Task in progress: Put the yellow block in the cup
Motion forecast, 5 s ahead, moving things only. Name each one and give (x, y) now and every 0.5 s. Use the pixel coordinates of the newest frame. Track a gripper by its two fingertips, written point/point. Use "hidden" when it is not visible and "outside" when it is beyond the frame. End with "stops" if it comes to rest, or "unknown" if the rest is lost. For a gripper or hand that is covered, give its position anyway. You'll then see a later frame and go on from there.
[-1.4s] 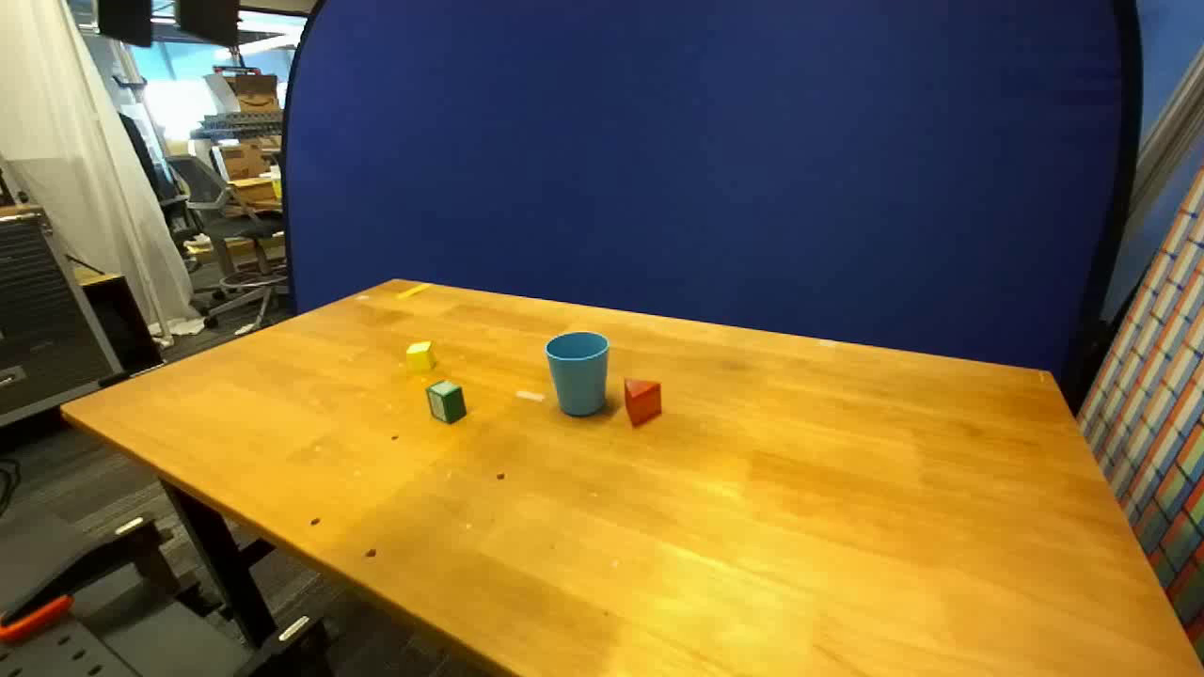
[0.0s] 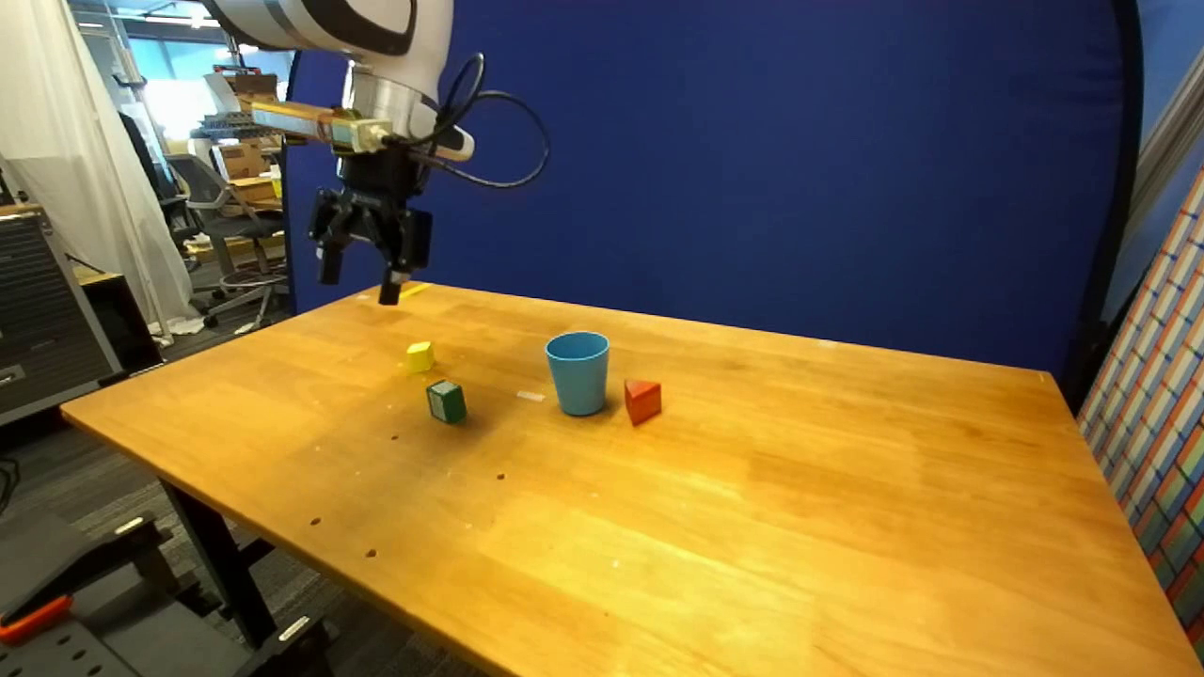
yellow block: (419, 355) (419, 355) (420, 358) (421, 359) (427, 352) (457, 323) (486, 295) (516, 279) (542, 284) hidden hidden
gripper: (388, 306)/(331, 287) (417, 360)/(367, 345) (462, 371)/(419, 360) (458, 364)/(430, 355) (448, 367)/(410, 350) (419, 372)/(404, 364) (464, 334)/(453, 325) (531, 283)/(523, 273) (543, 309)/(537, 299) (547, 346)/(544, 335) (562, 352)/(556, 335)

